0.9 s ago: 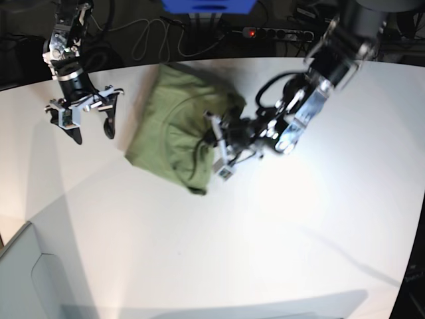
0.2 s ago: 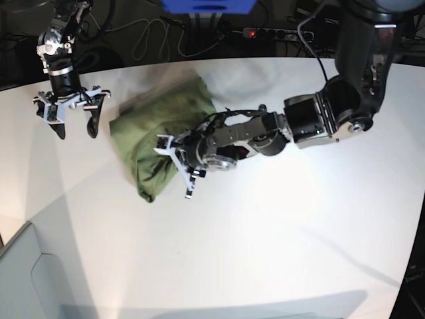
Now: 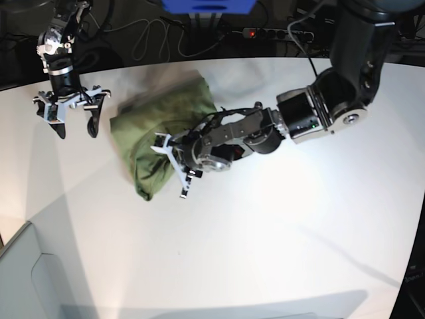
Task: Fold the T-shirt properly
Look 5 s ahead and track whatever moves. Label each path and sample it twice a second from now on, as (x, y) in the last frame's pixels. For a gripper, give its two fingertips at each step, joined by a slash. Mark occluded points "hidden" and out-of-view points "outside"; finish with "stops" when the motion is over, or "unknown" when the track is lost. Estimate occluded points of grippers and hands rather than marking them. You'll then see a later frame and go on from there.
green T-shirt: (163, 134) (158, 117) (165, 124) stops
robot's left gripper: (185, 155)/(185, 153) (165, 149)/(166, 147) (168, 185)/(170, 170) (175, 196)/(175, 180) (310, 253)/(295, 244) (388, 170)/(374, 168) (396, 130)/(382, 130) (394, 126)/(380, 126) (382, 99)/(368, 98) (360, 31)/(360, 31) (310, 11)/(310, 11)
robot's right gripper: (86, 137)/(60, 137) (87, 138)/(60, 138) (87, 139)/(60, 138) (88, 138)/(62, 138) (127, 136)/(111, 140) (174, 114)/(174, 114) (189, 106)/(188, 106) (120, 117)/(120, 117) (107, 106)/(106, 106) (108, 38)/(107, 38) (139, 15)/(139, 15)

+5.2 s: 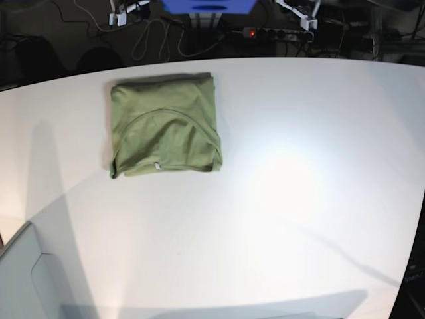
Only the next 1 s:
robot's left gripper: (293, 6)/(293, 6) (272, 0)/(272, 0) (268, 2)/(268, 2)
robot's right gripper: (141, 17)/(141, 17) (154, 1)/(154, 1) (145, 5)/(145, 5)

